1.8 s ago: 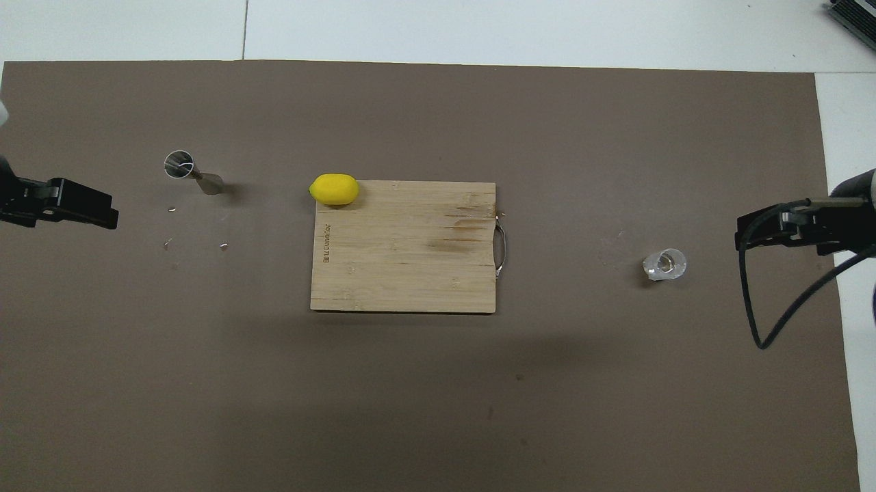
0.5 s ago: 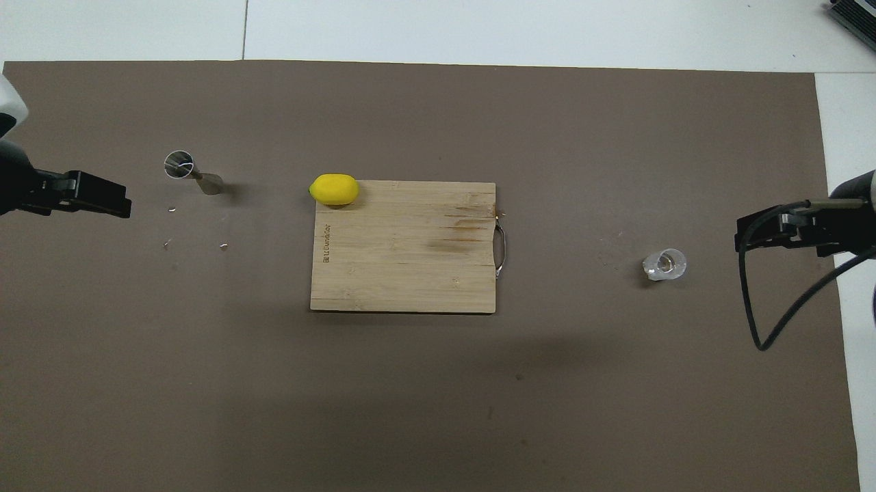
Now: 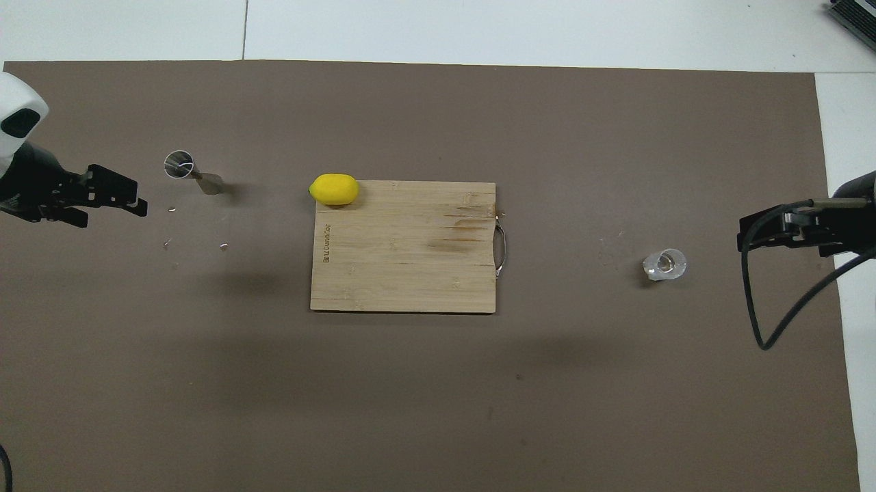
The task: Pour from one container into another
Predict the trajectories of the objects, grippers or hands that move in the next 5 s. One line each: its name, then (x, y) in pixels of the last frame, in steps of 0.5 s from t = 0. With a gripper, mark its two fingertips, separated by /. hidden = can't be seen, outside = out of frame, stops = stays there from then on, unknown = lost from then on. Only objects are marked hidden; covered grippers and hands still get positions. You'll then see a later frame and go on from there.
robot's left gripper: (140, 208)/(84, 219) (108, 208)/(74, 240) (111, 197)/(102, 249) (121, 175)/(140, 223) (127, 150)/(156, 192) (137, 136)/(170, 174) (153, 135)/(186, 171) (162, 140)/(191, 172) (165, 142)/(193, 172) (167, 146)/(192, 173) (173, 150)/(191, 167)

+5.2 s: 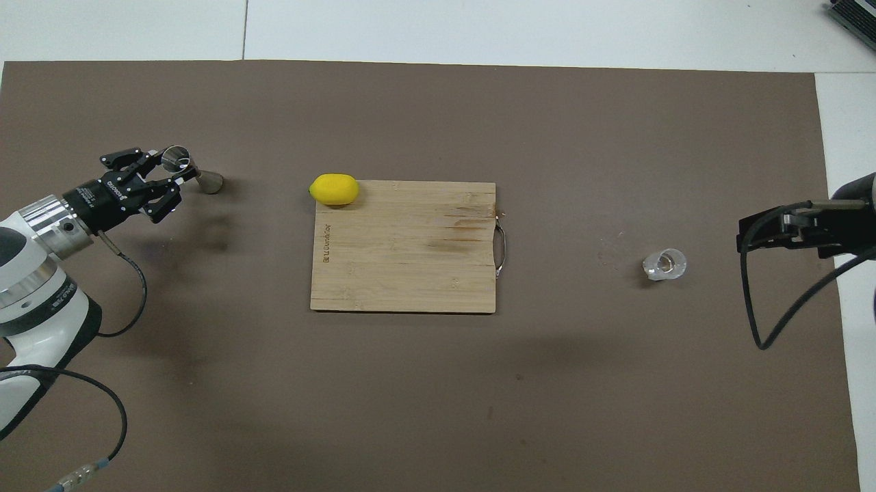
metal jigger: (192, 169) (225, 143) (348, 155) (436, 183) (456, 200) (453, 206) (453, 208) stops
robot's left gripper: (173, 149)/(190, 166) (210, 119)/(225, 142) (344, 132)/(353, 160) (435, 163)/(446, 190) (453, 179)/(465, 204) (453, 188)/(465, 212) (451, 188)/(463, 211) (447, 184)/(463, 214) (431, 157)/(455, 205) (378, 139)/(396, 196) (273, 124)/(276, 185)
robot's right gripper: (820, 248)/(743, 243) (797, 242)/(726, 220) (788, 236)/(732, 195) (754, 243)/(721, 191) (722, 253)/(705, 201) (706, 266)/(695, 216) (696, 277)/(686, 230) (679, 290)/(669, 244) (668, 290)/(660, 244) (663, 290)/(655, 247) (657, 279)/(653, 254)

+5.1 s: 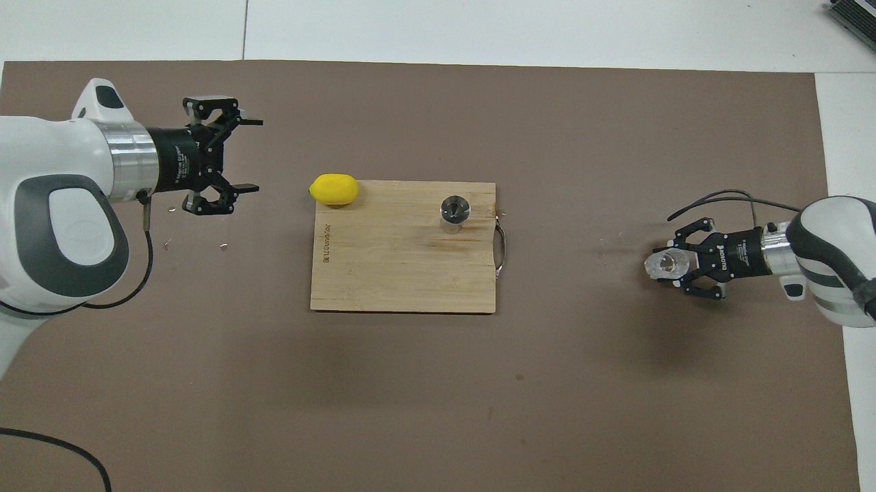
small clear glass: (665, 265) (644, 241) (588, 207) (533, 186) (499, 182) (490, 186) (486, 188) (477, 192) (475, 196) (474, 200) hidden
robot's left gripper: (255, 121)/(254, 182) (147, 107)/(127, 166) (147, 163)/(86, 190) (112, 209)/(37, 216) (122, 218)/(47, 223) (121, 216)/(46, 221) (123, 220)/(46, 223) (108, 219)/(32, 225) (110, 219)/(33, 224) (120, 213)/(44, 218) (119, 211)/(44, 217)
robot's right gripper: (659, 277)/(655, 252) (640, 256)/(638, 230) (580, 222)/(583, 195) (519, 203)/(525, 175) (494, 200)/(500, 171) (493, 207)/(494, 177) (491, 203)/(490, 173) (489, 205)/(486, 175) stops

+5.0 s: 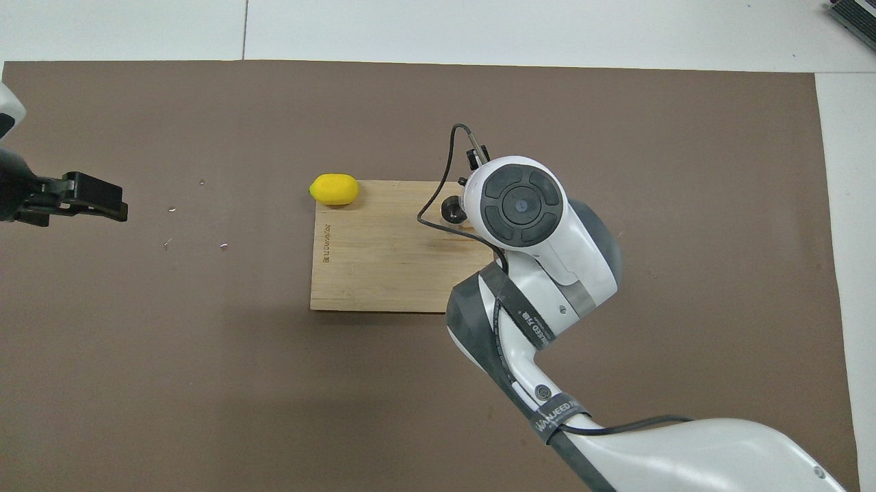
small clear glass: hidden hidden hidden hidden hidden hidden hidden hidden (505, 183) (527, 193) (561, 211)
robot's right gripper: (492, 205)/(482, 178) (490, 204)/(477, 178) (493, 204)/(478, 178) (496, 203)/(480, 179) (494, 204)/(478, 180) (494, 204)/(477, 180) (486, 208)/(472, 182) (491, 203)/(481, 176) (504, 199)/(500, 170) (527, 212)/(528, 185) (560, 230)/(562, 204)

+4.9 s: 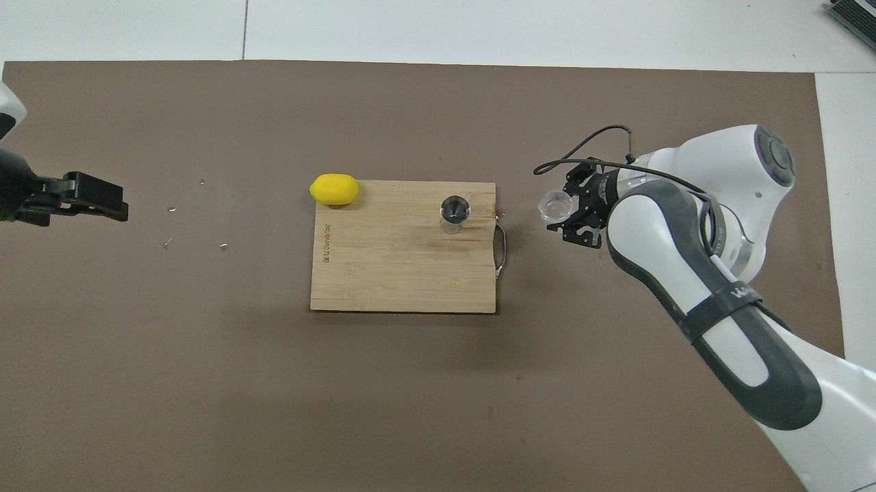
small clear glass: (556, 208) (582, 225) (610, 238) (638, 253) (656, 265) (664, 270) stops
robot's right gripper: (553, 226)/(555, 200) (572, 240)/(574, 214) (605, 249)/(605, 224) (632, 266)/(630, 240) (650, 278)/(647, 253) (660, 287)/(656, 250) (693, 295)/(687, 248) (732, 302)/(710, 257) (718, 293)/(675, 263) (730, 271)/(672, 252) (802, 246)/(730, 227)

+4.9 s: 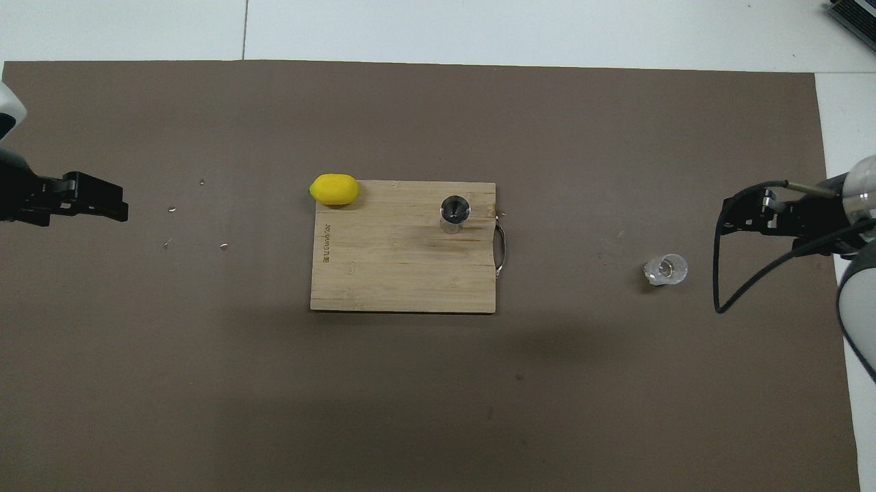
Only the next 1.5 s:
robot's right gripper: (795, 246)/(725, 226) (807, 247)/(734, 236) (806, 255)/(732, 245) (806, 254)/(730, 246)

